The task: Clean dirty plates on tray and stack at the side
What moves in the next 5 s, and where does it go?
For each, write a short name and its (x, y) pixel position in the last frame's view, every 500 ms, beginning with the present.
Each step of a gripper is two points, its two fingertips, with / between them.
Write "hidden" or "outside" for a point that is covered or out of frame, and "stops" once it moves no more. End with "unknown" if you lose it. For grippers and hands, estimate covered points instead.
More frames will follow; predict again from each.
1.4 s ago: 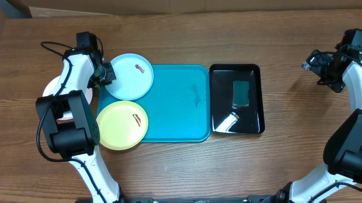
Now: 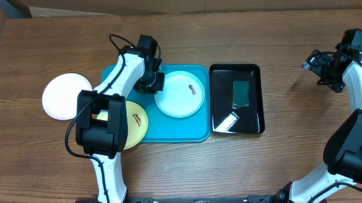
robot's left gripper: (155, 92)/(155, 92) (153, 98)/(155, 98) (148, 98)/(152, 98) (148, 96)/(152, 96) (149, 95)/(152, 95) (150, 97)/(151, 97) (148, 96)/(149, 96) stops
robot's right gripper: (306, 66)/(328, 82) (306, 66)/(328, 82) (306, 66)/(328, 82) (306, 66)/(328, 82) (307, 63)/(330, 79) (290, 65)/(309, 82) (246, 82)/(267, 89) (234, 95)/(258, 95) (234, 95)/(256, 95) (233, 94)/(253, 94) (234, 95)/(250, 95)

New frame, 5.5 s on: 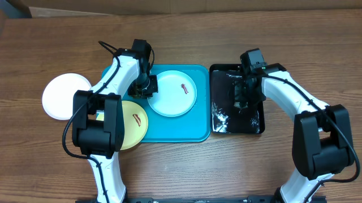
green sponge: (241, 96) (232, 95) (229, 96) (230, 98) (230, 96) (230, 95) (229, 94) (230, 96) (233, 96) (236, 89) (236, 89)
robot's right gripper: (241, 97)/(242, 97) (233, 95)/(233, 95) (234, 96)/(234, 96) (234, 97)/(234, 97) (235, 94)/(235, 94) (234, 101)/(234, 101) (235, 90)/(235, 90) (232, 102)/(232, 102) (236, 87)/(236, 87) stops

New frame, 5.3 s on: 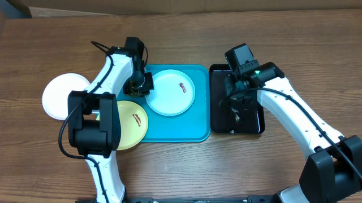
green sponge: (236, 89) (236, 89) (238, 84) (234, 80) (201, 78) (189, 87) (188, 90) (187, 89) (173, 94) (208, 85) (240, 89)
robot's left gripper: (143, 95)/(147, 94) (146, 95)/(146, 95) (147, 94)/(147, 94) (150, 94)/(150, 94) (153, 95)/(153, 95) (153, 95)/(153, 95) (153, 95)/(153, 95) (153, 95)/(153, 95) (152, 95)/(152, 95) (151, 95)/(153, 95) (149, 94)/(156, 94)
robot's right gripper: (238, 88)/(239, 88) (239, 89)/(239, 89) (240, 92)/(240, 92) (238, 76)/(238, 76) (202, 79)/(202, 79) (195, 84)/(195, 84) (195, 88)/(195, 88) (189, 90)/(189, 90) (175, 96)/(175, 96) (226, 79)/(226, 79) (242, 92)/(242, 92)

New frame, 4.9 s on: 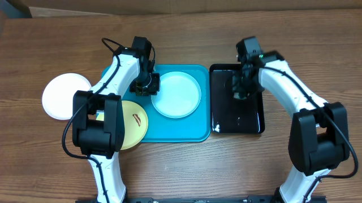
light blue plate: (176, 95) (176, 95) (176, 95) (177, 95) (178, 95) (179, 95) (177, 87) (173, 74) (183, 61) (218, 68) (238, 79)
robot's left gripper: (149, 94)/(156, 94) (149, 94)/(156, 94) (149, 94)/(156, 94) (150, 94)/(156, 93) (153, 94)/(157, 93) (154, 95)/(157, 95) (152, 91)/(152, 91) (148, 78)/(148, 78) (159, 59)/(159, 59) (195, 65)/(195, 65) (220, 71)/(220, 71)
robot's right gripper: (242, 88)/(242, 88) (236, 94)/(250, 94) (265, 64)/(292, 72) (285, 64)/(312, 76) stops

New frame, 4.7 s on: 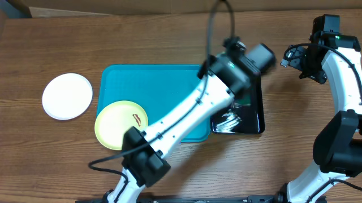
light blue plate: (232, 71) (242, 85) (209, 69) (158, 50) (126, 66) (94, 82) (68, 95) stops
robot's left gripper: (206, 67)/(206, 67) (226, 74)/(226, 74) (198, 67)/(198, 67) (126, 58)/(126, 58) (54, 101)/(54, 101) (46, 114)/(46, 114) (54, 124)/(64, 106) (83, 129)/(97, 116) (90, 145)/(99, 135) (98, 149)/(106, 142) (103, 149)/(107, 146)

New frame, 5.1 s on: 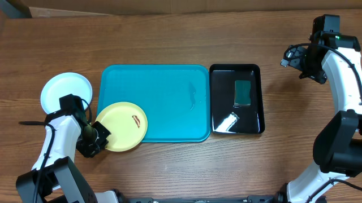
yellow plate: (121, 127) (128, 114) (142, 108) (156, 102) (164, 99) stops
robot's left gripper: (105, 148)/(106, 147) (109, 131)/(109, 131) (129, 99)/(129, 99) (139, 106)/(139, 106) (138, 99)/(145, 96) (135, 94)/(142, 92) (137, 98)/(142, 97) (139, 102)/(143, 101) (142, 106)/(142, 106) (143, 105)/(147, 104) (143, 105)/(144, 105)

